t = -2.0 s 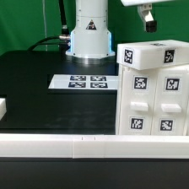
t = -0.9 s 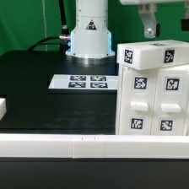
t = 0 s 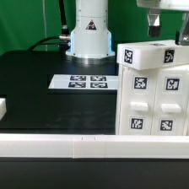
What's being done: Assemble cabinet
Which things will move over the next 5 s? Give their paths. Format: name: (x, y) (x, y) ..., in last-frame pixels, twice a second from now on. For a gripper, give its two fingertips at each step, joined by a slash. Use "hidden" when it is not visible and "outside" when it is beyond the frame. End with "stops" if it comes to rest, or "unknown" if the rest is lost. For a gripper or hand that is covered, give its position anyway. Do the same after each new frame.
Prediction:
gripper: (180, 44)/(154, 37) (171, 49)/(143, 41) (163, 52)/(144, 45) (156, 51)/(149, 45) (147, 50)/(164, 47) (142, 49)/(171, 49) (142, 48)/(177, 50) (137, 41)/(187, 43) (143, 42)/(187, 43) (154, 43)/(174, 41) (167, 45)/(157, 38)

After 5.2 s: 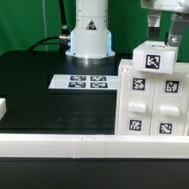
white cabinet top block: (156, 57) (156, 57) (156, 57) (156, 57) (152, 57) (148, 56) (148, 56) (143, 56) (141, 57) (147, 56) (151, 55)
white cabinet body with doors: (153, 105) (153, 105) (153, 105) (153, 105) (150, 104) (145, 103) (142, 103) (137, 103) (137, 102) (143, 101) (148, 99)
gripper: (174, 45)/(149, 38) (173, 45)/(135, 37) (178, 46)/(132, 37) (184, 57)/(140, 45) (176, 58)/(132, 47) (161, 56)/(135, 48) (144, 57)/(132, 49) (139, 55)/(136, 49) (131, 55)/(145, 52) (133, 53)/(158, 51) (128, 54)/(161, 52)

